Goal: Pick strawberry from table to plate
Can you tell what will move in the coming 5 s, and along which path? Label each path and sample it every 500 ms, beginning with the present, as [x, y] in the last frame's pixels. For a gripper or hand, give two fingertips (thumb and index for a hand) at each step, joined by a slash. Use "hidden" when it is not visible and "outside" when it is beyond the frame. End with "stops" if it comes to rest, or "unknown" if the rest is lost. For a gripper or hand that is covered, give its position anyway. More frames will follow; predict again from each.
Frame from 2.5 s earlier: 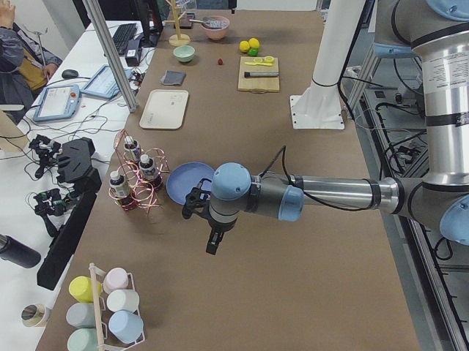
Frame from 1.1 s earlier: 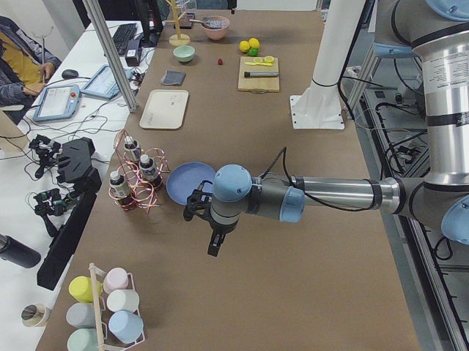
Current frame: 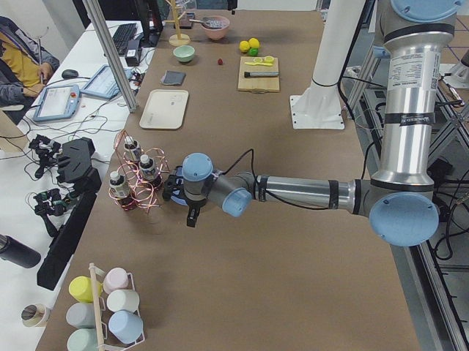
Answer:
blue plate: [191, 184] [191, 184] [191, 184] [192, 183] [196, 177] [200, 172] [210, 146] [221, 117] [225, 107] [227, 108] [229, 108]
robot's left gripper: [194, 223]/[200, 202] [188, 213]/[195, 195] [189, 213]/[195, 195] [190, 212]/[194, 199] [195, 205]/[196, 202] [194, 193]/[195, 192] [203, 155]/[203, 154] [224, 125]/[224, 125] [230, 119]/[230, 119] stops
robot's right gripper: [233, 16]/[230, 12] [232, 16]/[229, 12] [232, 16]/[229, 12] [232, 16]/[229, 11] [232, 15]/[228, 11] [230, 15]/[227, 10] [219, 22]/[217, 18] [216, 48]/[214, 43] [219, 65]/[217, 59] [220, 65]/[218, 61] [217, 65]/[216, 63]

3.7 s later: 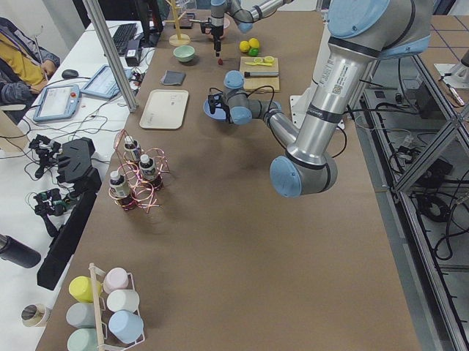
red strawberry: [221, 61] [220, 64] [219, 66] [218, 68] [225, 83] [232, 99] hidden hidden [231, 110] stops
robot's left gripper: [228, 121]/[227, 121] [231, 119]/[231, 118] [232, 121]/[232, 120] [229, 124]/[227, 115] [213, 138]/[213, 122] [211, 146]/[211, 130] [213, 147]/[212, 130] [213, 147]/[213, 130] [210, 148]/[210, 131] [204, 168]/[205, 150] [203, 201]/[207, 179]
robot's right gripper: [217, 57]/[215, 51] [220, 66]/[218, 60] [219, 65]/[218, 62] [216, 67]/[216, 65] [227, 91]/[227, 89] [233, 104]/[233, 101] [230, 107]/[231, 104] [228, 109]/[229, 106] [221, 96]/[222, 89] [217, 52]/[218, 47] [224, 22]/[222, 16]

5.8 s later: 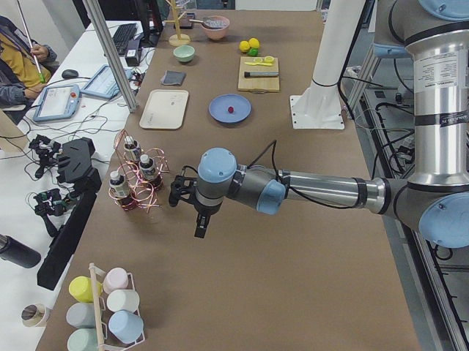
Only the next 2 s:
human hand on the left: [37, 90]/[40, 93] [29, 73]/[33, 77] [21, 56]/[25, 61] stops
human hand on the right: [34, 45]/[31, 51] [30, 33]/[27, 38] [26, 21]/[23, 25] [23, 17]/[20, 21] [20, 15]/[18, 20]
robot's left gripper: [200, 233]/[206, 208] [199, 239]/[205, 212] [209, 250]/[213, 223] [212, 252]/[216, 224] [213, 253]/[216, 225]

